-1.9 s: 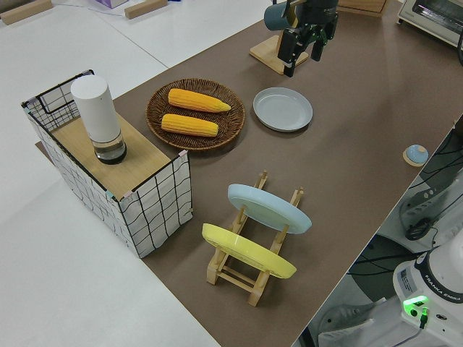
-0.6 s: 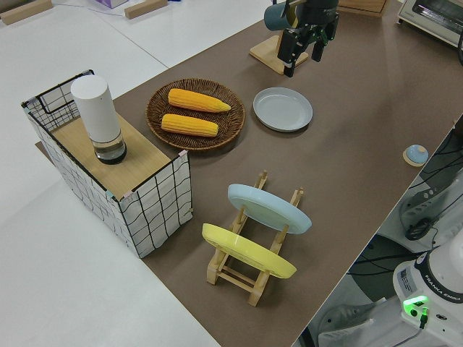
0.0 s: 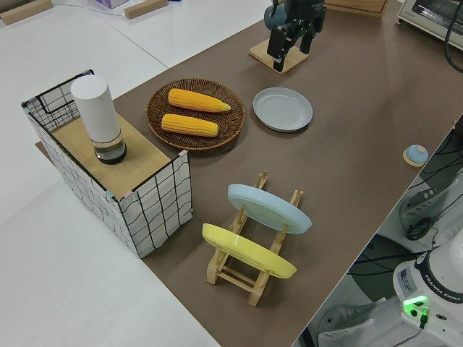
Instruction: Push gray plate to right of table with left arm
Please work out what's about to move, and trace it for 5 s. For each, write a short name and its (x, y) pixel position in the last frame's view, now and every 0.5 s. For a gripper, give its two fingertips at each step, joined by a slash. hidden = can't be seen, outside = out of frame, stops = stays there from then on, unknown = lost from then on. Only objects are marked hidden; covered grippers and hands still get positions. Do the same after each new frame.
gray plate: (283, 109) (283, 109) (283, 109) (283, 109) (283, 109) (283, 109) (283, 109) (283, 109) (285, 108) (292, 105) (299, 102)
black robot gripper: (278, 69)/(304, 52) (269, 77)/(288, 57) (268, 91)/(282, 68) (273, 106)/(284, 83) (282, 121)/(290, 99) (290, 136)/(296, 115) (289, 139)/(293, 117) (286, 142)/(290, 118) (286, 141)/(289, 119) (293, 134)/(295, 118) (299, 126)/(301, 118)

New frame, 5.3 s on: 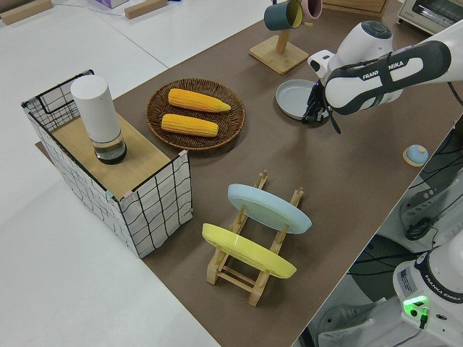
gray plate: (304, 100) (331, 94) (356, 87) (370, 79) (376, 73) (382, 68) stops
black robot gripper: (304, 121)/(305, 117) (335, 114)/(337, 111) (365, 107)/(366, 103) (381, 97)/(382, 93) (387, 91)/(388, 87) (392, 86)/(393, 81) (386, 76)/(390, 69) (377, 65)/(384, 56) (367, 54)/(378, 42) (342, 45)/(358, 32) (317, 37)/(339, 22)

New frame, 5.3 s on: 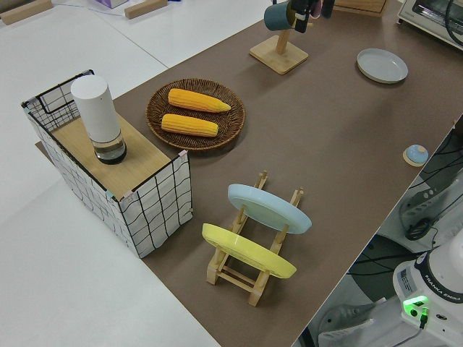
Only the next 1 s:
black robot gripper: (300, 31)/(326, 16) (302, 50)/(329, 34) (304, 61)/(330, 44)

